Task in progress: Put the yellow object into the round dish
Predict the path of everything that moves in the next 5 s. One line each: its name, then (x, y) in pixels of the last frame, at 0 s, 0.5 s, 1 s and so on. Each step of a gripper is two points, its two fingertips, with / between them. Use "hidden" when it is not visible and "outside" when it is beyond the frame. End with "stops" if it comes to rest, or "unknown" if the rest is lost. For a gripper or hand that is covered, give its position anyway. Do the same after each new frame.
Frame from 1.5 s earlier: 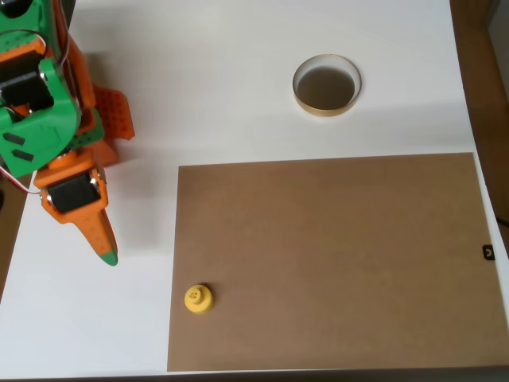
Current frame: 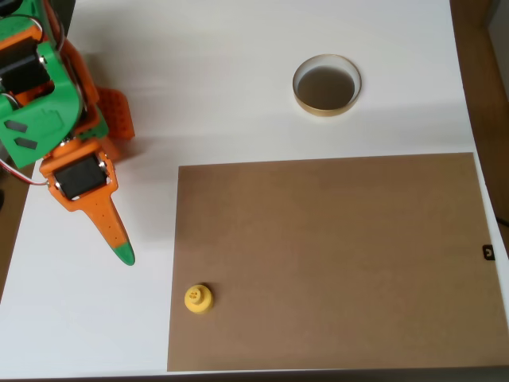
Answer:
gripper: (130, 256)/(132, 264) (110, 266)/(109, 275) (113, 267)/(113, 276) (113, 269)/(112, 278) (113, 269)/(112, 278) (113, 269)/(112, 278) (115, 268)/(115, 277) (132, 259)/(134, 268) (151, 256)/(160, 271) (154, 256)/(176, 289) (176, 277)/(204, 315)

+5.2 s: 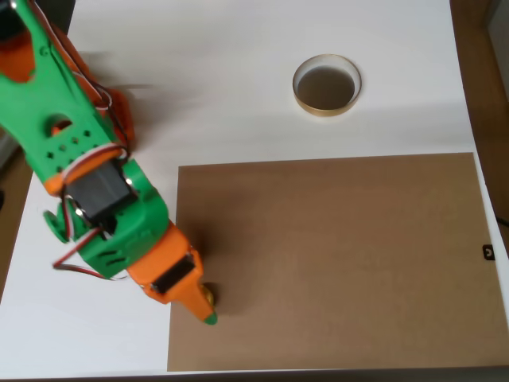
yellow cylindrical peg: (199, 298) hidden hidden hidden (220, 210) (232, 151) (240, 115) (256, 99) (280, 85) (304, 72) (319, 69)
gripper: (182, 279)/(210, 316) (194, 287)/(221, 320) (194, 287)/(204, 300) (203, 270)/(215, 280) (215, 211)/(230, 216) (226, 151)/(242, 150) (232, 120)/(247, 115) (245, 102)/(260, 96) (270, 90)/(284, 84) (298, 80)/(311, 73) (308, 76)/(321, 69)

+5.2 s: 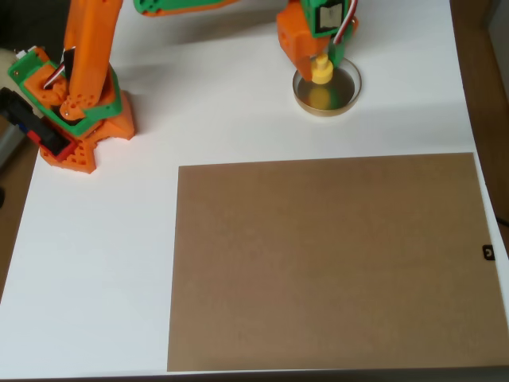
gripper: (312, 78)/(325, 71) (313, 79)/(342, 63) (290, 86)/(322, 69) (243, 105)/(279, 87) (216, 161)/(257, 152) (180, 211)/(213, 217) (151, 235)/(170, 248) (140, 250)/(154, 264) (161, 235)/(178, 244) (162, 237)/(177, 245) (160, 237)/(161, 238)

